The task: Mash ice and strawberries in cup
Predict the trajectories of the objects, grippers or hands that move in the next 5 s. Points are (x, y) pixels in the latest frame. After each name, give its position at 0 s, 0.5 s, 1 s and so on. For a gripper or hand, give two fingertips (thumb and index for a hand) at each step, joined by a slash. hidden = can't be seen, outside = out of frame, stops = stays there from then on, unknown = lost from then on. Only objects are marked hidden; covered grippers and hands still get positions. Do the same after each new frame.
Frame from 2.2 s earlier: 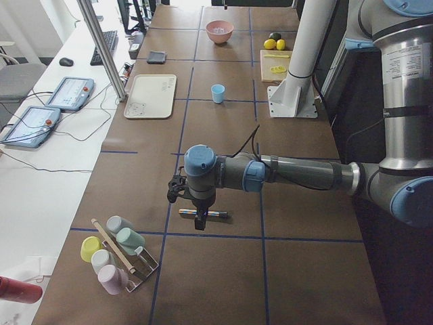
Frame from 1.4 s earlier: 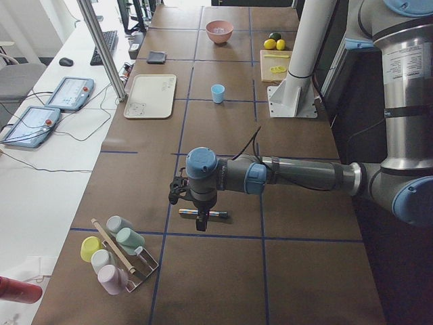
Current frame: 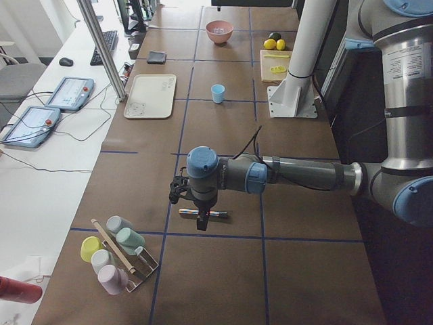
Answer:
robot's right gripper: (220, 13)/(221, 9) (221, 27)/(224, 23) (222, 32)/(225, 28) (222, 34)/(225, 29) (222, 34)/(225, 30) (222, 34)/(225, 31) (222, 34)/(224, 32) (222, 28)/(223, 27) (222, 38)/(223, 38) (222, 63)/(224, 62) (218, 83)/(220, 82)

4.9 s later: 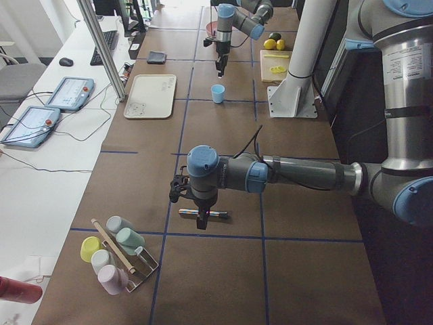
hand on the right: outside outside outside outside (107, 9)/(112, 13) (103, 11)/(109, 14) (99, 13)/(104, 15) (92, 18)/(98, 20) (84, 25)/(92, 26) (79, 29)/(88, 29) (79, 29)/(88, 30)
robot's right gripper: (220, 79)/(221, 77) (217, 89)/(219, 87) (216, 89)/(221, 85) (216, 72)/(222, 67) (217, 43)/(218, 38) (219, 31)/(220, 25) (218, 29)/(218, 23) (218, 31)/(219, 24) (220, 33)/(220, 27) (221, 35)/(221, 29) (221, 34)/(221, 32)

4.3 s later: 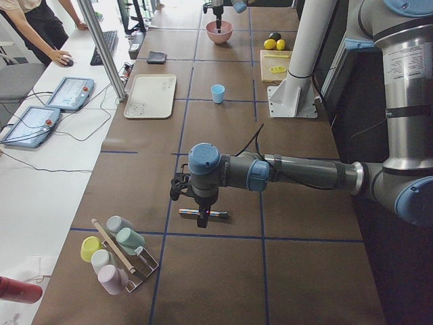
hand on the right: (79, 28)/(88, 29) (79, 29)/(88, 29) (79, 29)/(88, 30) (79, 29)/(88, 30) (79, 29)/(88, 30) (79, 29)/(88, 30) (81, 29)/(89, 31) (85, 30)/(90, 34) (97, 34)/(102, 36) (105, 36)/(111, 36) (104, 36)/(111, 36)
robot's right gripper: (220, 35)/(221, 28) (221, 35)/(221, 30) (221, 33)/(221, 31) (221, 30)/(221, 28) (220, 42)/(221, 41) (220, 71)/(221, 69) (216, 88)/(218, 86) (215, 91)/(219, 87) (215, 86)/(220, 81) (215, 58)/(219, 53) (216, 38)/(217, 32)

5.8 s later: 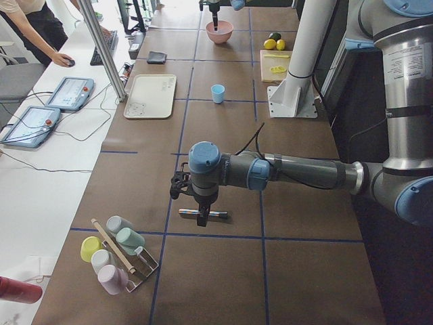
hand on the left: (69, 57)/(73, 61) (69, 57)/(73, 61) (69, 57)/(72, 61) (69, 57)/(72, 61) (69, 57)/(72, 61) (69, 57)/(72, 61) (68, 56)/(72, 61) (68, 55)/(71, 60) (67, 54)/(68, 59) (65, 52)/(66, 56) (61, 42)/(62, 47)
hand on the right: (104, 36)/(110, 37) (96, 39)/(101, 42) (89, 43)/(93, 48) (89, 45)/(95, 50) (89, 46)/(96, 51) (83, 40)/(90, 43) (77, 34)/(85, 36) (74, 31)/(83, 33) (74, 31)/(83, 33) (74, 30)/(83, 32) (74, 22)/(81, 25)
robot's right gripper: (217, 32)/(216, 25) (218, 33)/(217, 26) (217, 34)/(217, 27) (216, 35)/(216, 28) (216, 35)/(216, 30) (217, 35)/(217, 30) (217, 35)/(217, 30) (217, 33)/(217, 31) (212, 27)/(212, 26) (214, 46)/(215, 45) (218, 76)/(220, 75)

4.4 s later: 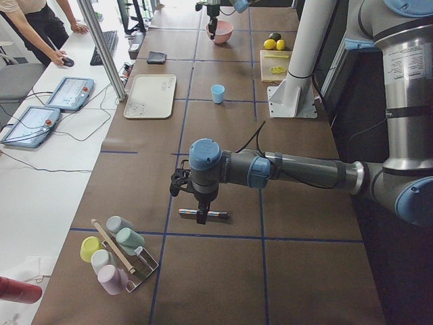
hand on the left: (66, 53)/(66, 58) (62, 43)/(62, 48) (58, 33)/(58, 38) (54, 24)/(54, 28) (59, 9)/(60, 13) (58, 13)/(58, 18) outside outside outside outside outside
hand on the right: (74, 31)/(83, 33) (74, 23)/(81, 25) (74, 15)/(79, 18) (73, 7)/(77, 10) outside outside outside (95, 5)/(99, 8) (97, 11)/(100, 14) outside outside
robot's left gripper: (203, 221)/(209, 198) (203, 220)/(209, 198) (203, 220)/(209, 197) (203, 219)/(209, 196) (201, 215)/(208, 193) (205, 197)/(211, 177) (208, 184)/(213, 166) (209, 180)/(213, 164) (211, 183)/(214, 168) (211, 186)/(214, 171) (212, 186)/(215, 171)
robot's right gripper: (213, 42)/(214, 41) (218, 73)/(220, 72) (218, 86)/(220, 84) (218, 88)/(220, 86) (216, 87)/(222, 82) (214, 60)/(220, 56) (216, 34)/(220, 30) (219, 20)/(221, 16) stops

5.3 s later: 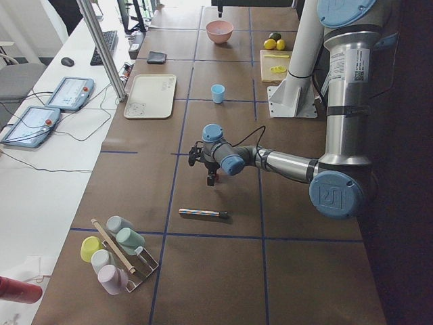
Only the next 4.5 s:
robot's left gripper: (212, 185)/(215, 171) (213, 184)/(215, 174) (210, 166)/(211, 160) (209, 111)/(209, 106) (217, 86)/(216, 82) (217, 88)/(216, 83) (218, 91)/(216, 80) (213, 99)/(211, 86) (201, 136)/(204, 122) (196, 187)/(201, 171)

